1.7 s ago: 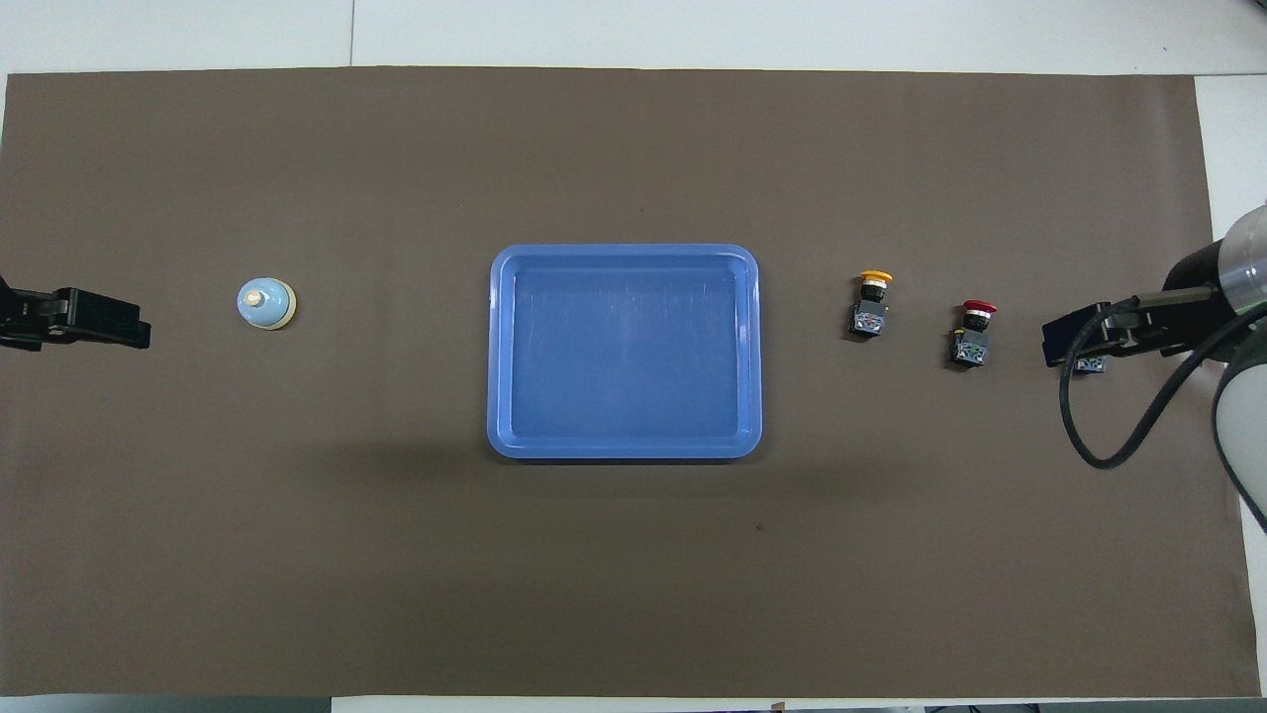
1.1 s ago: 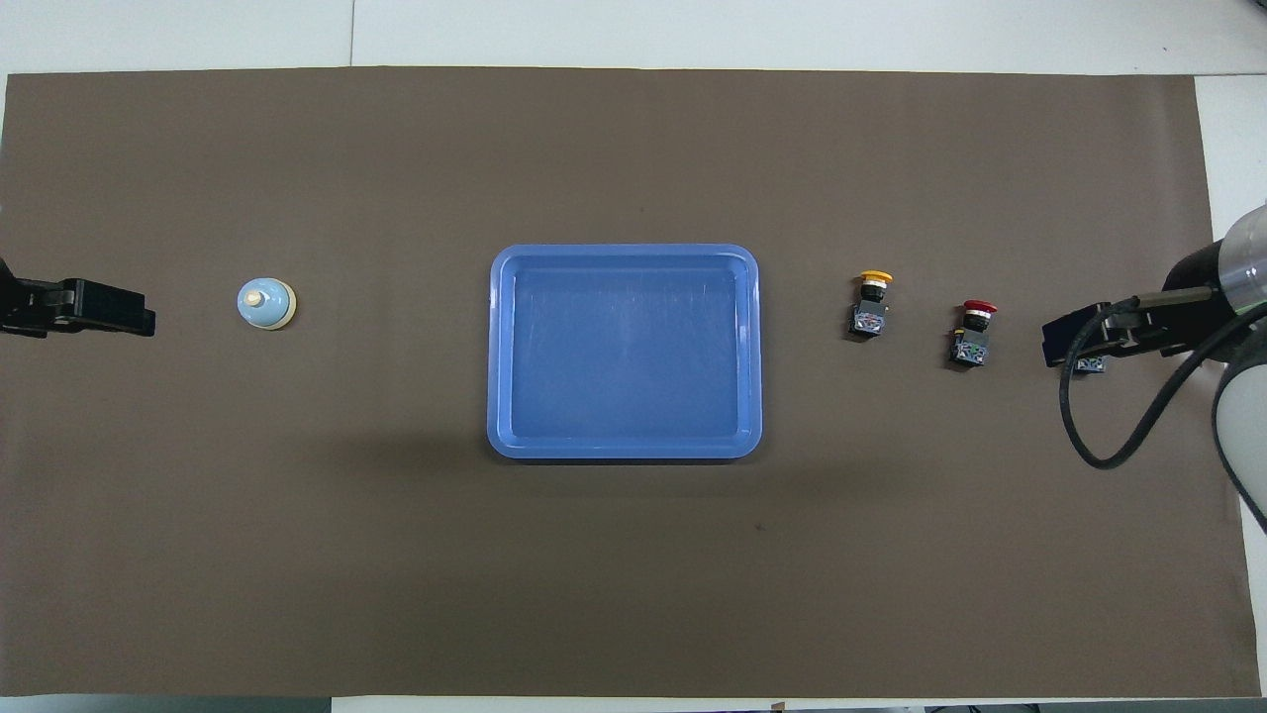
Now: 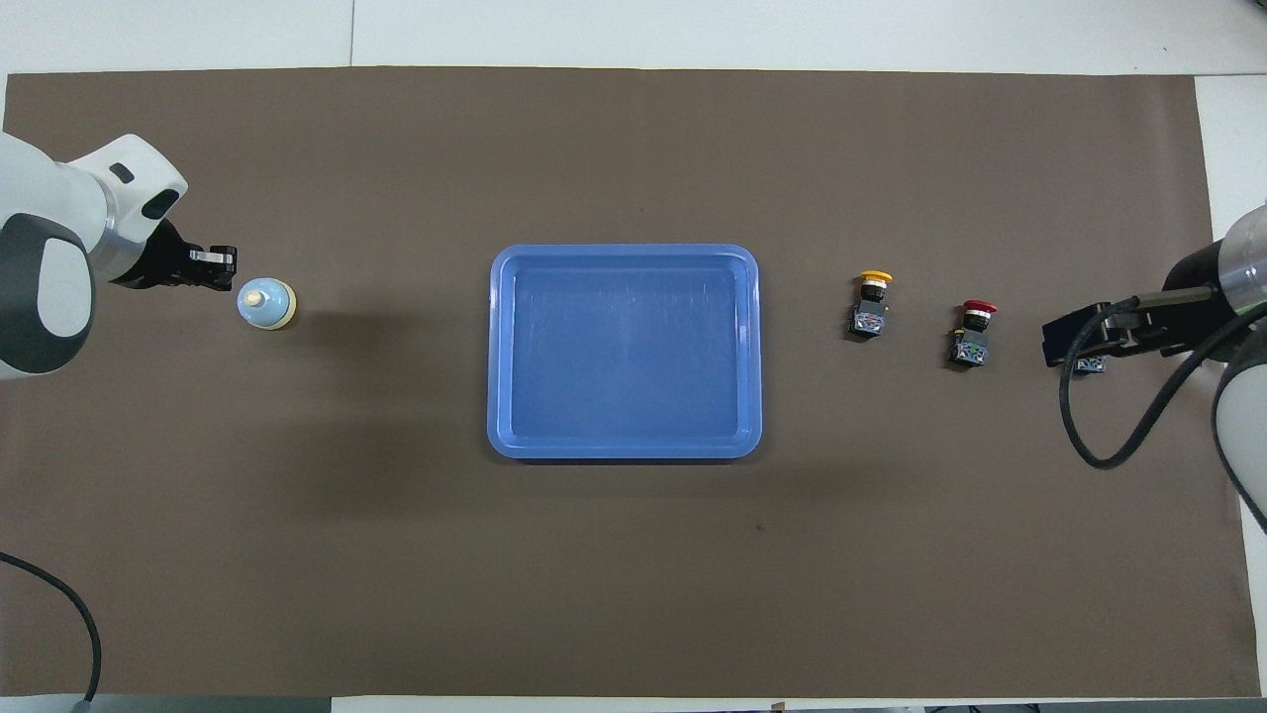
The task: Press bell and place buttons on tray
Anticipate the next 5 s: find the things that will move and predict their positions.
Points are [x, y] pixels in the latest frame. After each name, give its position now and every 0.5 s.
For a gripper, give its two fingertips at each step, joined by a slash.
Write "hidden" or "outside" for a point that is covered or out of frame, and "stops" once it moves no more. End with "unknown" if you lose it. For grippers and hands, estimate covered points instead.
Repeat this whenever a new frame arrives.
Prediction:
robot's left gripper: [223, 282]/[222, 282] [238, 292]/[237, 292] [246, 294]/[246, 294] [224, 290]/[209, 291] [144, 299]/[47, 304] [119, 324]/[13, 329] [124, 331]/[19, 336] stops
robot's right gripper: [1162, 342]/[1054, 352] [1162, 342]/[1054, 352] [1162, 342]/[1054, 352] [1162, 342]/[1054, 352] [1162, 342]/[1054, 352] [1162, 342]/[1055, 352] [1166, 349]/[1059, 359] [1137, 340]/[1032, 346] [1002, 333]/[915, 325] [933, 323]/[860, 315] [909, 316]/[841, 306]

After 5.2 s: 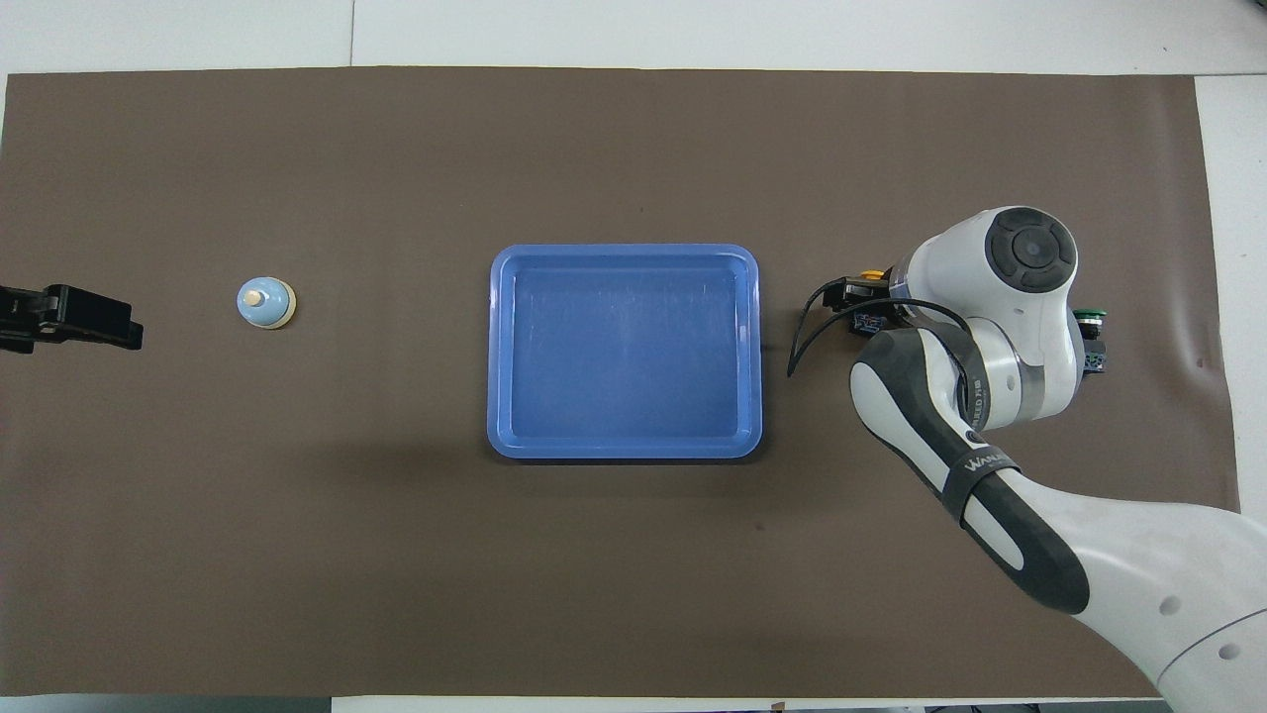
yellow push button: [871, 303] [869, 301] [869, 277] hidden [691, 333] stops
robot's right gripper: [905, 311]/[839, 302] [884, 308]/[852, 303] [884, 293]/[851, 288] [769, 321]/[734, 319] [707, 342]/[674, 340] [711, 336]/[680, 333] [731, 339]/[671, 333] [849, 292]/[775, 275] [1002, 294]/[927, 277] [1016, 325]/[947, 307] [1001, 344]/[943, 329]

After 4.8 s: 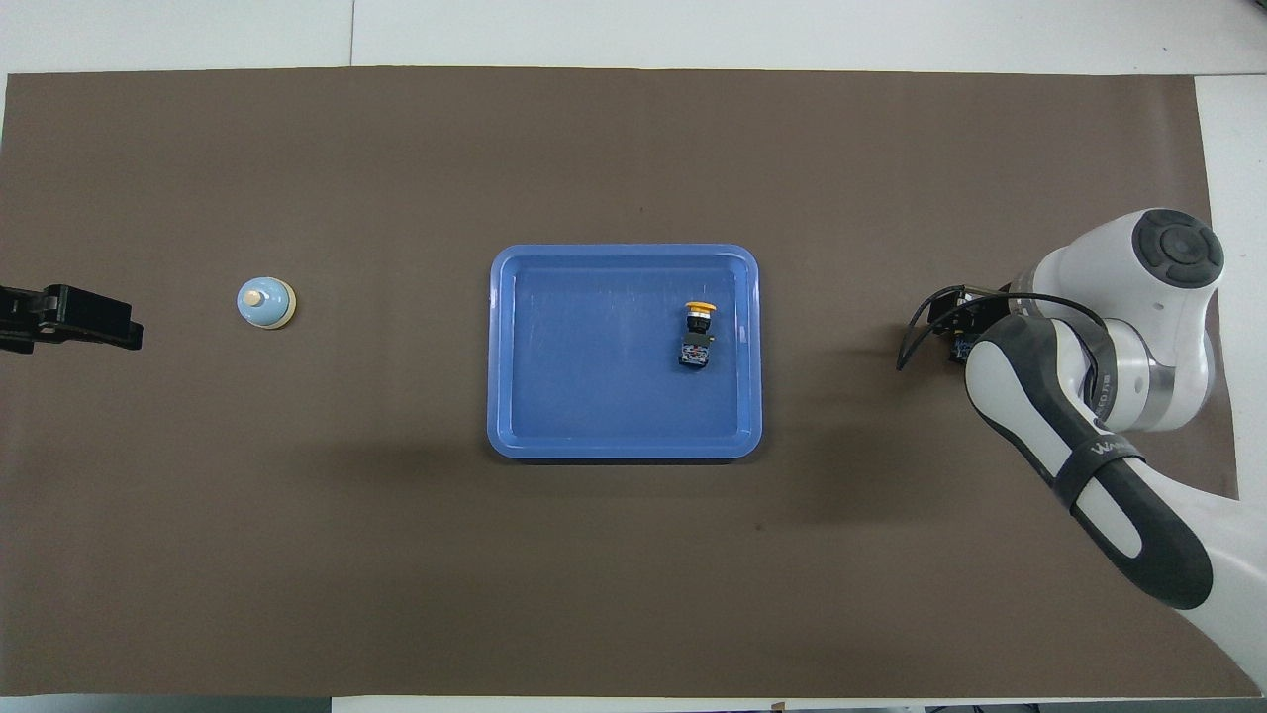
red push button: [972, 333] [970, 331] [956, 319] hidden hidden hidden hidden hidden [620, 358] stops
robot's right gripper: [1007, 342]/[940, 324] [984, 343]/[954, 335] [967, 329]/[936, 323] [873, 296]/[839, 294] [697, 340]/[663, 337] [645, 354]/[614, 352] [635, 359]/[605, 359] [648, 366]/[599, 365] [741, 321]/[666, 309] [976, 272]/[892, 265] [1154, 297]/[1073, 294]

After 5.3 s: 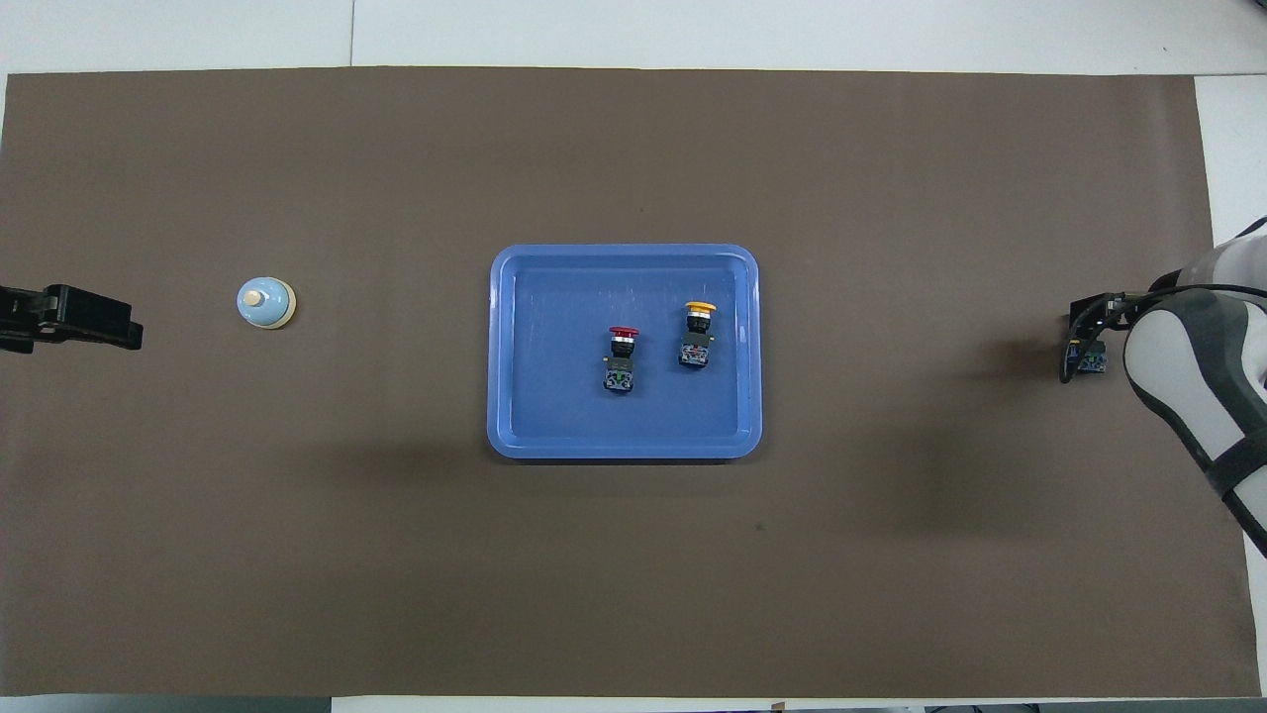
green push button: [1085, 343] [1085, 343] [1085, 343] [1054, 325] [940, 298] [830, 295] hidden hidden hidden [552, 406] [552, 406]
robot's right gripper: [1152, 326]/[1077, 321] [1131, 337]/[1059, 332] [1103, 338]/[1067, 335] [1083, 325]/[1052, 324] [947, 285]/[913, 283] [708, 347]/[674, 343] [606, 369]/[575, 365] [576, 394]/[546, 391] [576, 411]/[518, 402] [639, 365]/[565, 344] [900, 271]/[810, 264]

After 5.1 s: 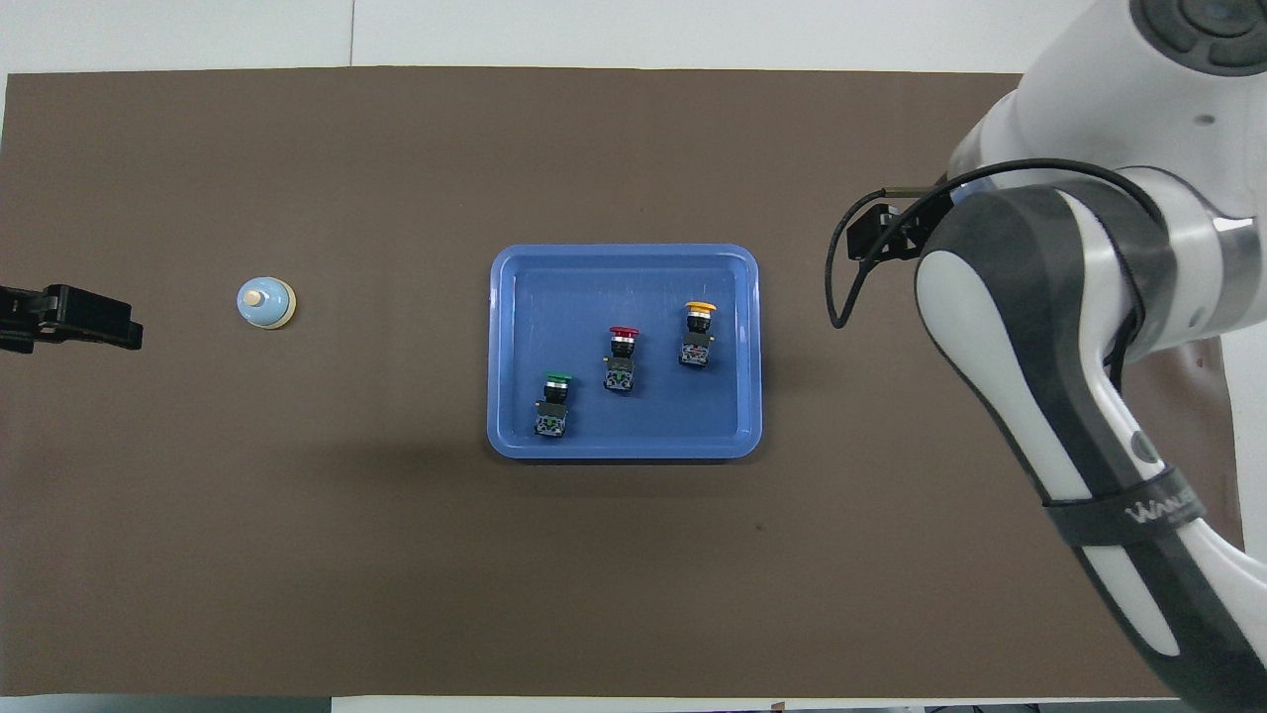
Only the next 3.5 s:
robot's left gripper: [122, 335]/[17, 341] [123, 327]/[18, 333] [171, 289]/[157, 289] [228, 270]/[228, 270] [237, 279]/[236, 279] [242, 283]/[242, 283] [209, 273]/[191, 274] [144, 302]/[45, 308]
robot's right gripper: [953, 264]/[862, 261] [1101, 280]/[1003, 286] [1184, 320]/[1077, 325] [1231, 337]/[1117, 340] stops

